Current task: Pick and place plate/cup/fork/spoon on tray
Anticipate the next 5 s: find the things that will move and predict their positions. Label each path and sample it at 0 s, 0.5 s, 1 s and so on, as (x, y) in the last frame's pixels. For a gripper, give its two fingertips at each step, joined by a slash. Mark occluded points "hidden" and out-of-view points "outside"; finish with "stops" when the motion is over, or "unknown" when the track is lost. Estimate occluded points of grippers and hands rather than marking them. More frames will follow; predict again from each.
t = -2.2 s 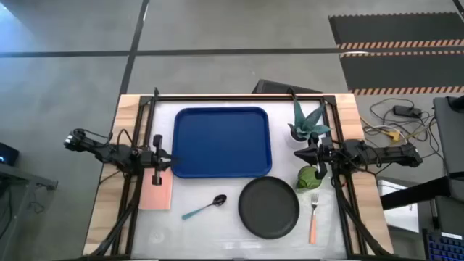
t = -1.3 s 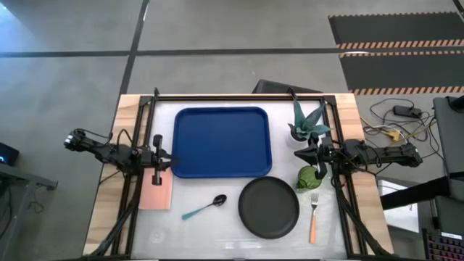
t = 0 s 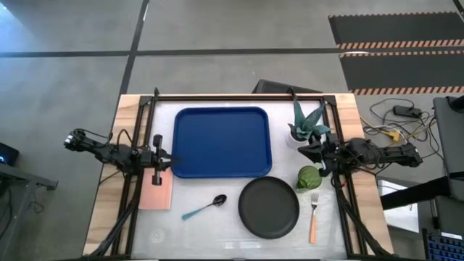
robot's left gripper: (180, 159)/(180, 160) (166, 146)/(166, 147) (160, 141)/(159, 143) stops
robot's right gripper: (295, 151)/(295, 151) (296, 150)/(296, 150) (297, 142)/(297, 142) (298, 139)/(298, 139) (273, 149)/(273, 149) (251, 165)/(251, 165) (252, 176)/(252, 176) (252, 187)/(252, 187) (250, 182)/(249, 176) (245, 182)/(243, 174) (248, 183)/(247, 175)

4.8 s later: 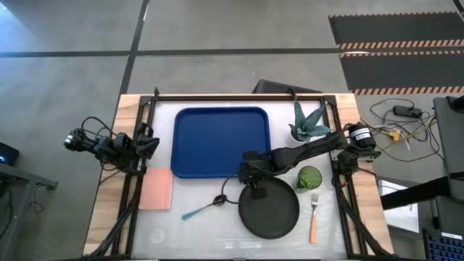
black plate: (269, 207) (269, 207) (269, 207) (262, 216) (263, 216) (261, 214) (251, 201) (236, 151) (236, 139) stops
robot's right gripper: (244, 182)/(242, 174) (248, 185)/(246, 177) (249, 188)/(247, 181) (249, 189)/(249, 188) (251, 187)/(251, 187) (250, 182)/(250, 182) (246, 171)/(246, 171) (243, 118)/(243, 118) (244, 113)/(244, 113) (245, 111)/(245, 110) (245, 110)/(246, 106)

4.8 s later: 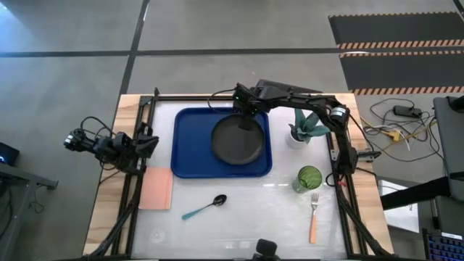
robot's left gripper: (158, 138)/(158, 140) (157, 138)/(157, 139) (157, 138)/(157, 139) (157, 138)/(157, 139) (157, 138)/(157, 139) (157, 138)/(157, 139) (179, 147)/(179, 147) (202, 171)/(202, 171) (207, 201)/(207, 201) (202, 218)/(202, 218) (198, 208)/(200, 211)
robot's right gripper: (245, 111)/(246, 108) (241, 115)/(242, 111) (229, 148)/(229, 148) (214, 156)/(214, 156) (219, 155)/(219, 155) (225, 152)/(225, 152) (241, 173)/(241, 173) (258, 179)/(258, 179) (262, 178)/(262, 178) stops

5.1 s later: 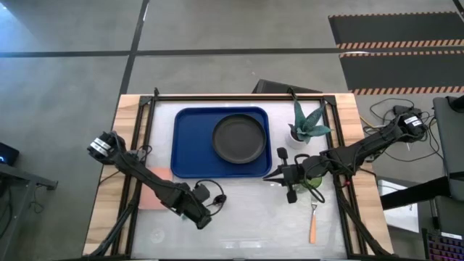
spoon with teal handle: (205, 207) (205, 207) (205, 206) (204, 206) (205, 204) (201, 182) (194, 147) stops
robot's left gripper: (200, 208)/(203, 212) (204, 201)/(208, 209) (206, 202)/(209, 210) (206, 205)/(207, 206) (207, 208)/(207, 208) (207, 173)/(207, 173) (198, 144)/(198, 144) (187, 143)/(187, 143) (192, 143)/(192, 143) stops
robot's right gripper: (263, 179)/(263, 179) (263, 179)/(263, 179) (263, 179)/(263, 179) (263, 180)/(263, 179) (264, 180)/(264, 180) (264, 179)/(264, 179) (271, 177)/(271, 177) (275, 175)/(275, 175) stops

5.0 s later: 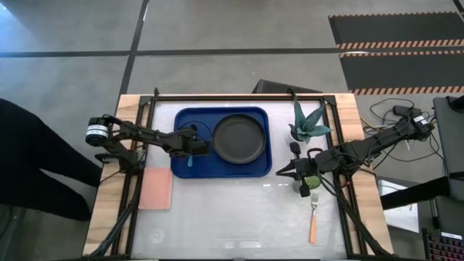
fork with orange handle: (313, 218) (313, 218) (313, 218) (313, 218) (313, 218) (313, 218) (313, 218) (313, 218) (314, 219) (315, 222) (316, 235)
robot's left gripper: (194, 142)/(195, 142) (194, 142)/(195, 142) (202, 142)/(202, 143) (215, 147)/(215, 148) stops
robot's right gripper: (276, 174)/(276, 174) (276, 174)/(276, 174) (275, 173)/(275, 173) (281, 187)/(281, 187) (310, 209)/(310, 209) (326, 226)/(326, 226) (319, 229)/(319, 228) (315, 225)/(322, 221) (313, 223)/(321, 220) (318, 225)/(320, 224) (319, 236)/(320, 235)

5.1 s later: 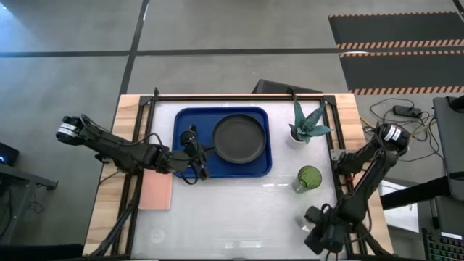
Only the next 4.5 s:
fork with orange handle: (316, 237) (294, 236) (261, 199) (235, 176) (216, 157) (211, 151) (206, 149) stops
robot's left gripper: (215, 146)/(215, 147) (212, 146)/(213, 147) (203, 147)/(203, 148) (197, 144)/(197, 145) (196, 144)/(196, 145) (189, 140)/(189, 141) stops
robot's right gripper: (316, 242)/(316, 241) (288, 240)/(288, 239) (255, 201)/(255, 200) (229, 172)/(230, 171) (212, 153)/(213, 152) (208, 144)/(209, 143) (200, 140)/(200, 140) stops

